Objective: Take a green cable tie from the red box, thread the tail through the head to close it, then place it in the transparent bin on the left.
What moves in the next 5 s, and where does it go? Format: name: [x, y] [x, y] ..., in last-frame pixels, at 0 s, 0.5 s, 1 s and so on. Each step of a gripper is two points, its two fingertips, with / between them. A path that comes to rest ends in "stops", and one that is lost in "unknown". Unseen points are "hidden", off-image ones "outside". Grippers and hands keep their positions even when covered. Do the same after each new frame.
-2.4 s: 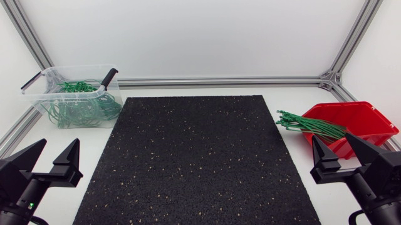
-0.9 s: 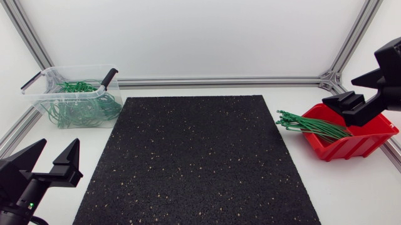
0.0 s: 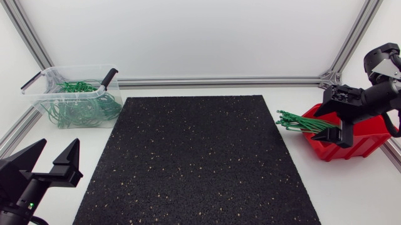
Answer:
green cable tie: [315, 129] [317, 133] [319, 137] [321, 139] [321, 139] [321, 139] [321, 139] [325, 143] [331, 147] [328, 146] [325, 147]
robot's right gripper: [310, 141]/[313, 116] [304, 146]/[304, 122] [309, 159]/[308, 133] [319, 169]/[316, 139] [312, 175]/[308, 147] [312, 164]/[309, 137] [312, 166]/[308, 138] [316, 171]/[313, 147] [316, 160]/[315, 152] [316, 158]/[315, 148] [315, 159]/[313, 146]

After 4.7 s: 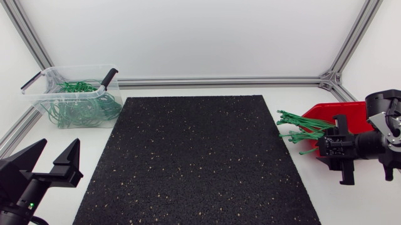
green cable tie: [325, 146] [325, 148] [326, 145] hidden [319, 147] [264, 173] [221, 174] [205, 173] [198, 174] [195, 168] [195, 167]
robot's left gripper: [47, 140]/[82, 140] [48, 140]/[83, 140] [48, 140]/[83, 140] [48, 140]/[83, 140] [49, 140]/[84, 140] [57, 145]/[88, 144] [69, 127]/[99, 130] [125, 107]/[141, 116] [167, 113]/[173, 128] [187, 113]/[191, 130] [195, 116]/[198, 130]
robot's right gripper: [316, 159]/[315, 147] [311, 158]/[311, 151] [311, 152]/[311, 151] [313, 131]/[313, 131] [295, 121]/[295, 121] [238, 152]/[238, 152] [204, 138]/[204, 138] [192, 140]/[192, 140] [183, 140]/[183, 140] [184, 137]/[184, 137] [187, 131]/[187, 131]

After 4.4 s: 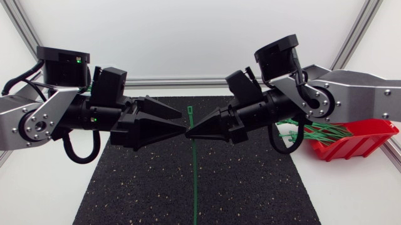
green cable tie: [195, 168] [195, 167] [194, 166] [194, 165] [196, 165] [197, 165] [194, 165] [192, 166] [183, 161] [170, 153] [157, 145]
robot's left gripper: [182, 117]/[186, 133] [195, 116]/[198, 131] [196, 117]/[199, 125] [197, 116]/[199, 120] [197, 115]/[198, 118] [197, 115]/[198, 117] [197, 115]/[198, 116] [199, 118]/[199, 118] [179, 105]/[179, 105] [164, 93]/[164, 93] [157, 94]/[157, 94]
robot's right gripper: [183, 136]/[183, 136] [187, 131]/[187, 131] [185, 131]/[185, 131] [184, 131]/[184, 131] [187, 130]/[187, 130] [188, 131]/[188, 131] [187, 132]/[187, 132] [184, 134]/[184, 134] [194, 149]/[199, 134] [201, 158]/[207, 136] [198, 163]/[199, 136]

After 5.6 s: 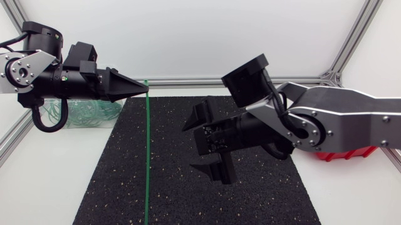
green cable tie: [148, 154] [146, 156] [146, 161] [148, 163] [150, 163] [151, 164] [152, 165] [152, 165] [153, 166] [154, 166] [160, 168]
robot's left gripper: [149, 91]/[149, 91] [146, 93]/[146, 93] [149, 95]/[149, 95] [151, 99]/[151, 98] [154, 100]/[154, 100] [157, 102]/[157, 102] [158, 104]/[158, 104] [159, 106]/[159, 106] [159, 106]/[159, 106] [159, 106]/[159, 106] [156, 113]/[156, 113]
robot's right gripper: [189, 167]/[181, 130] [179, 167]/[163, 133] [169, 173]/[150, 148] [161, 195]/[138, 180] [158, 210]/[137, 204] [151, 211]/[142, 209] [148, 212]/[143, 211] [147, 208]/[144, 208] [146, 212]/[142, 212] [143, 213]/[142, 213] [143, 202]/[143, 202]

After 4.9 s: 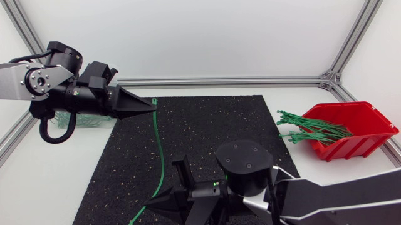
green cable tie: [159, 167] [162, 174] [162, 181] [163, 176] [167, 157] [173, 149] [179, 150] stops
robot's left gripper: [157, 111]/[157, 111] [156, 119]/[156, 119] [157, 117]/[157, 117] [167, 118]/[167, 118] [161, 117]/[161, 117] [165, 118]/[165, 118] [168, 121]/[168, 121] stops
robot's right gripper: [144, 204]/[144, 204] [151, 210]/[151, 210] [147, 217]/[147, 217] [153, 208]/[153, 208] [155, 168]/[155, 168] [161, 149]/[161, 149] [171, 138]/[171, 138] [171, 139]/[171, 139] [169, 141]/[169, 141] [171, 141]/[171, 141] [169, 144]/[169, 144]

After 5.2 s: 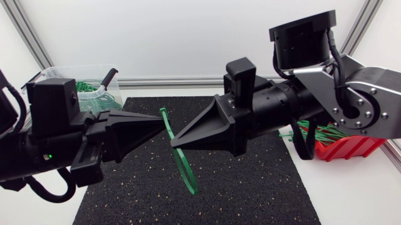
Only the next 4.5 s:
green cable tie: [179, 152] [182, 156] [185, 160] [185, 165] [182, 167] [182, 170] [185, 176] [188, 181] [160, 155] [112, 109]
robot's left gripper: [170, 124]/[170, 124] [173, 129]/[173, 129] [177, 136]/[177, 136] [181, 147]/[181, 147] [175, 149]/[175, 149] [177, 153]/[177, 153] [180, 161]/[180, 161] [182, 164]/[182, 164] [186, 177]/[186, 177] [118, 104]/[118, 104]
robot's right gripper: [168, 145]/[168, 145] [169, 144]/[169, 144] [170, 139]/[170, 139] [168, 139]/[171, 143] [184, 117]/[187, 128] [173, 136]/[177, 142] [166, 143]/[169, 147] [169, 148]/[169, 148] [165, 144]/[165, 144] [181, 135]/[200, 134]

